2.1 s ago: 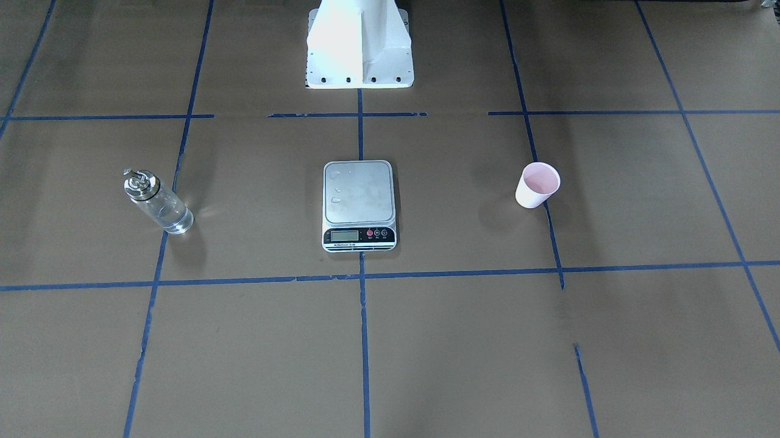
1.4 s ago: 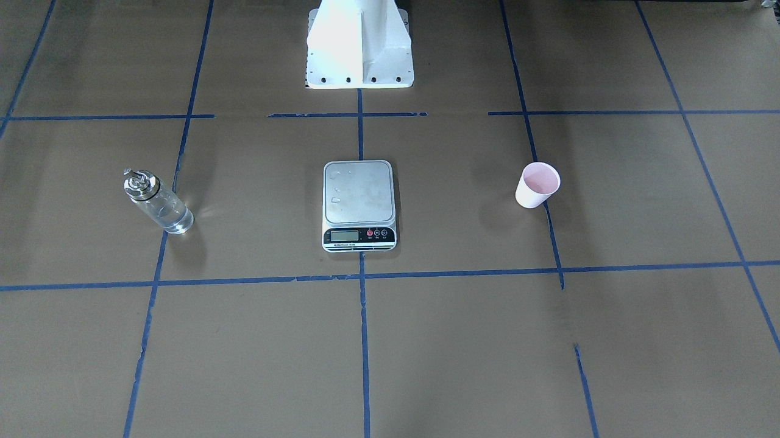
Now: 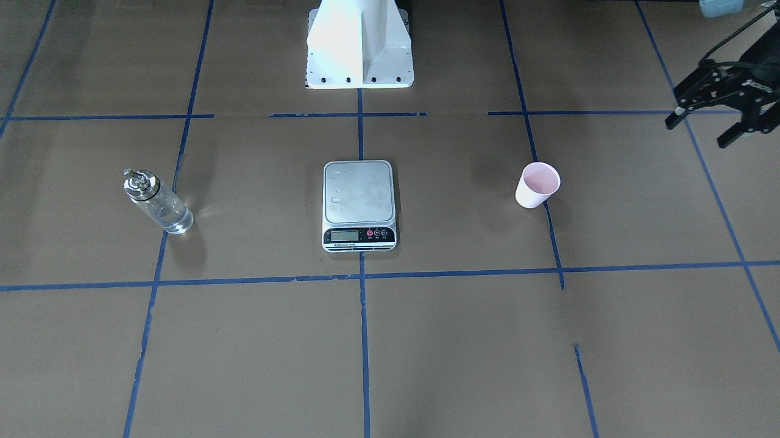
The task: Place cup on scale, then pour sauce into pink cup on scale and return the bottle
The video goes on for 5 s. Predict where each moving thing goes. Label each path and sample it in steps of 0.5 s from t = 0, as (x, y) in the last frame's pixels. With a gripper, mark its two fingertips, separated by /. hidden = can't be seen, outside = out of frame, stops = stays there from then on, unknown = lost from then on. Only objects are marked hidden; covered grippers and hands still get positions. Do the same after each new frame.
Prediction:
pink cup: (536, 185) (536, 185) (536, 185) (536, 185) (536, 185) (536, 185) (536, 185) (530, 174) (523, 162) (481, 162) (427, 167)
robot's left gripper: (711, 111)/(660, 98) (641, 129)/(592, 128) (612, 139)/(568, 144) (610, 154)/(567, 159) (604, 153)/(561, 158) (601, 153)/(558, 159) (589, 156)/(559, 159) (573, 157)/(569, 158) (559, 136)/(558, 136) (500, 131)/(498, 132) (428, 142)/(426, 142)

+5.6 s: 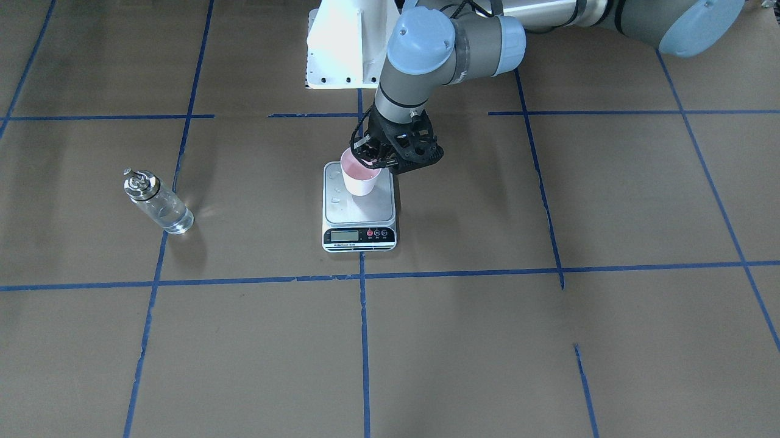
robot's left gripper: (386, 153)/(385, 153) (384, 157)/(383, 157) (392, 154)/(375, 159) (412, 131)/(367, 141) (462, 119)/(413, 125) (544, 122)/(491, 122) (624, 129)/(567, 125) (693, 129)/(632, 121) (750, 132)/(686, 120) outside/(750, 124) outside
robot's right gripper: outside outside outside outside (12, 100)/outside (98, 78)/(47, 84) (132, 93)/(85, 99) (152, 121)/(106, 129) (174, 135)/(128, 142) (179, 153)/(134, 161) (186, 165)/(141, 173)

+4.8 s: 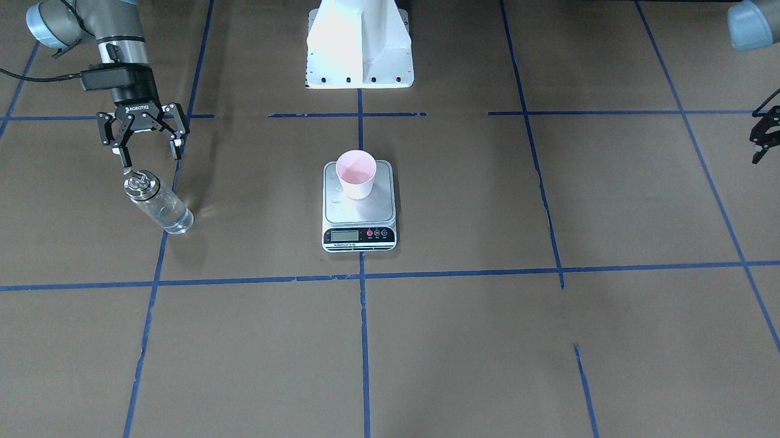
clear glass bottle with metal spout: (160, 203) (160, 203) (160, 203) (161, 203) (162, 203) (171, 199) (187, 193) (202, 187) (218, 184) (235, 181) (249, 177)
robot's right gripper: (181, 159)/(135, 168) (191, 173)/(146, 181) (196, 188)/(149, 195) (190, 208)/(142, 214) (194, 213)/(147, 219) (201, 219)/(167, 224) (219, 216)/(183, 223) (231, 199)/(192, 208) (241, 199)/(202, 203) (242, 199)/(209, 198) (267, 190)/(240, 184)

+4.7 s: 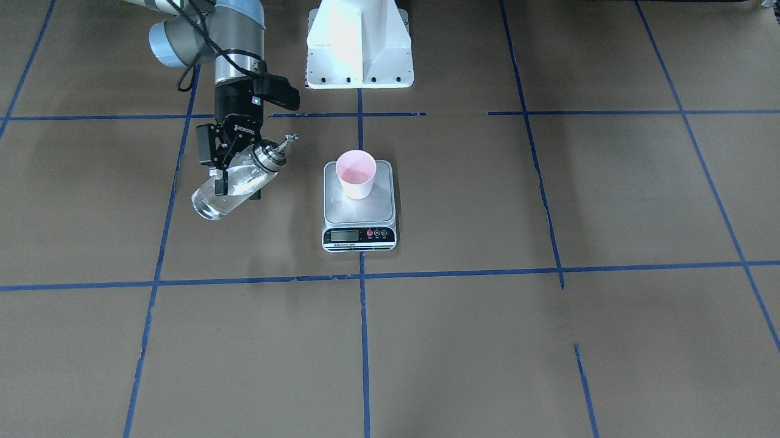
clear glass bottle with metal spout: (240, 180) (253, 176) (254, 175) (260, 176) (266, 177) (269, 177) (271, 174) (273, 172) (276, 170) (280, 169) (273, 169)
robot's right gripper: (254, 195)/(223, 193) (266, 190)/(243, 182) (260, 191)/(247, 179) (264, 192)/(256, 178) (267, 194)/(262, 179) (268, 193)/(263, 178) (270, 191)/(264, 176) (276, 186)/(268, 171) (281, 185)/(269, 171) (295, 181)/(269, 173) (292, 181)/(258, 180)

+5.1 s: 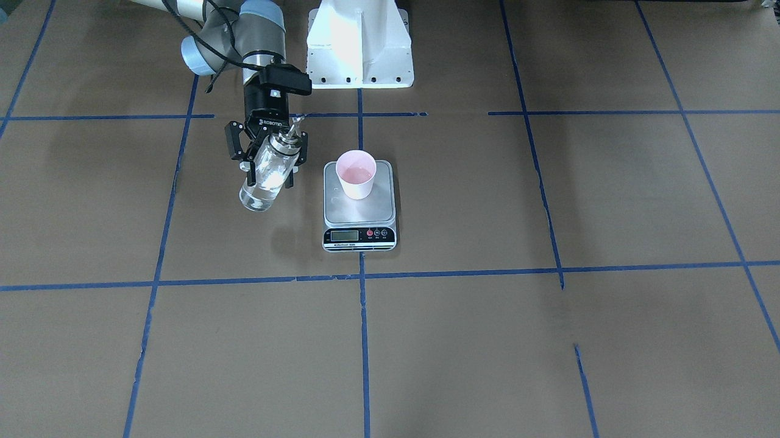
clear glass bottle with metal spout: (272, 169) (229, 174) (181, 181) (153, 190) (142, 197) (142, 198) (142, 200) (144, 201) stops
robot's right gripper: (291, 182)/(256, 182) (254, 190)/(217, 195) (206, 199)/(171, 201) (172, 209)/(139, 213) (162, 220)/(129, 222) (168, 218)/(135, 220) (170, 218)/(136, 220) stops

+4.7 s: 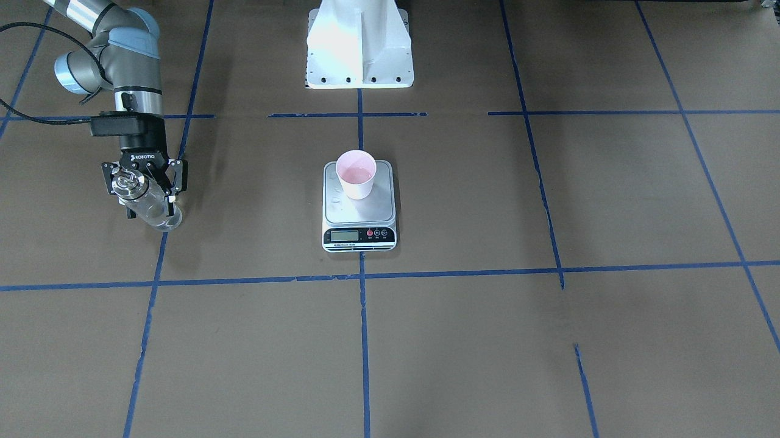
robot's right gripper: (174, 216)/(141, 220) (175, 216)/(141, 219) (181, 211)/(134, 216) (192, 203)/(145, 209) (176, 183)/(129, 189) (166, 156)/(119, 164) (158, 132)/(106, 139) (146, 118)/(89, 123) (107, 121)/(45, 128) (19, 156)/outside outside

